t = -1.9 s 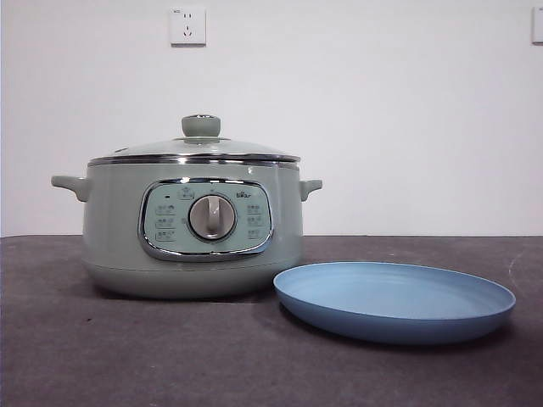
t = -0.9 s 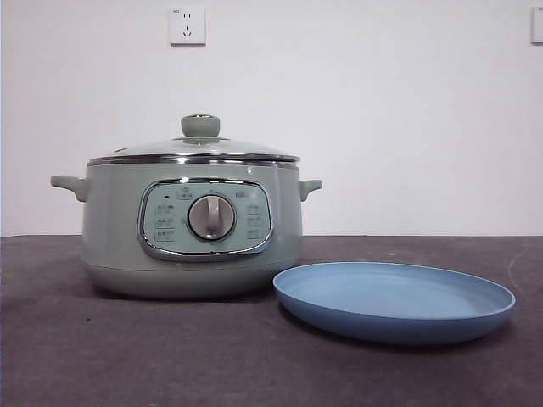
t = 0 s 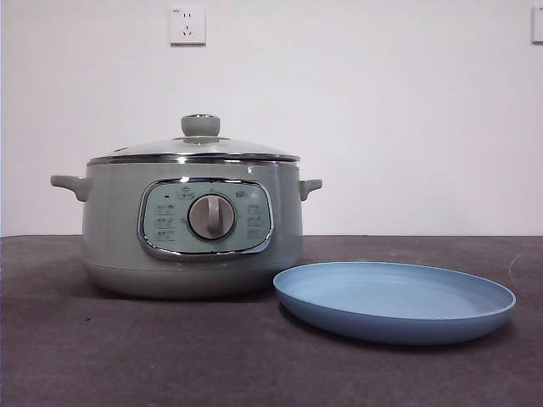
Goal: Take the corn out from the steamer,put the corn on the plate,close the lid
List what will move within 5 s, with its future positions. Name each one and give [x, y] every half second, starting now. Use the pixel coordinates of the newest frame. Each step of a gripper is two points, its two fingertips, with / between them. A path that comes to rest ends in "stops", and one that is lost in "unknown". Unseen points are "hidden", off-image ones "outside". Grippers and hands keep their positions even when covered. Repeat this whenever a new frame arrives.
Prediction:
glass steamer lid with knob: [194, 148] [194, 148] [194, 148] [194, 148] [194, 148] [194, 148] [194, 148] [196, 147] [195, 139] [194, 96] [156, 23]
left gripper: outside outside outside [82, 2]/[127, 0] [126, 53]/[175, 43] [174, 117]/[228, 104] [182, 134]/[233, 131] [187, 136]/[227, 134] [186, 125]/[225, 124] [180, 77]/[224, 74] outside

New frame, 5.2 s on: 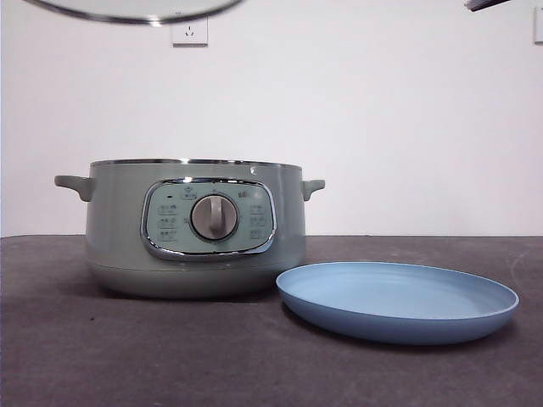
yellow corn cob: hidden hidden hidden hidden hidden hidden hidden [222, 130] [368, 22] [407, 222] [402, 257]
right gripper: [466, 4]/[471, 9] [434, 0]/[450, 15] [299, 1]/[357, 55] [213, 78]/[281, 114] [160, 165]/[234, 172] [170, 205]/[231, 207] [182, 199]/[224, 199] [198, 133]/[238, 122] [337, 29]/[376, 19] [370, 219]/[407, 213] [360, 223]/[415, 228]

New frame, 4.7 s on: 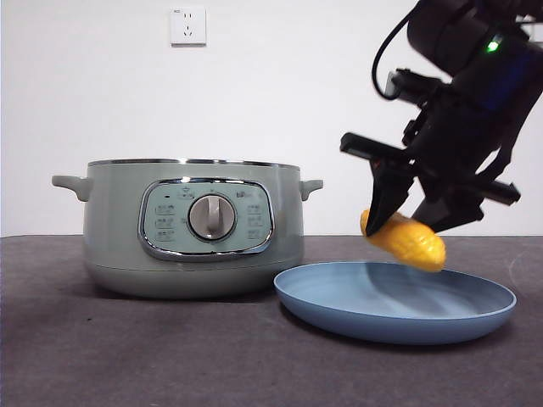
glass steamer lid with knob: hidden hidden [101, 5] [157, 78] [181, 124] [190, 144] [192, 148] stops
yellow corn cob: [404, 241] [401, 264] [398, 287] stops
left gripper: outside outside outside [163, 84]/[204, 82] [172, 107]/[213, 106] [182, 131]/[222, 131] [183, 137]/[223, 137] [180, 137]/[223, 137] [177, 130]/[228, 126] [162, 85]/[218, 69] [129, 55]/[171, 24]
right gripper: [368, 235]/[406, 231] [356, 218]/[419, 226] [347, 194]/[434, 216] [413, 71]/[506, 108] [453, 43]/[538, 86] [467, 46]/[541, 89] [467, 46]/[541, 89] [467, 46]/[541, 89] [467, 46]/[541, 89] [466, 46]/[541, 91] [456, 27]/[526, 87]

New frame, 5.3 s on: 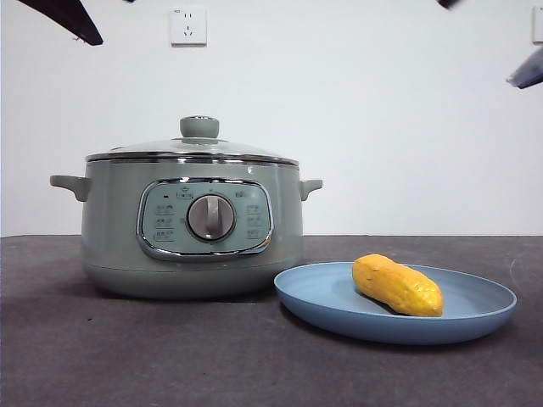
left gripper: [101, 43]/[131, 1] [111, 24]/[117, 21] [118, 24]/[124, 21] [143, 10]/[149, 8] outside outside outside outside outside outside outside
right gripper: [445, 7]/[510, 83] [481, 46]/[495, 63] [486, 53]/[494, 58] [486, 53]/[494, 58] [486, 53]/[494, 58] [486, 53]/[494, 58] [486, 53]/[494, 58] [486, 53]/[494, 58] [486, 53]/[494, 58] outside outside

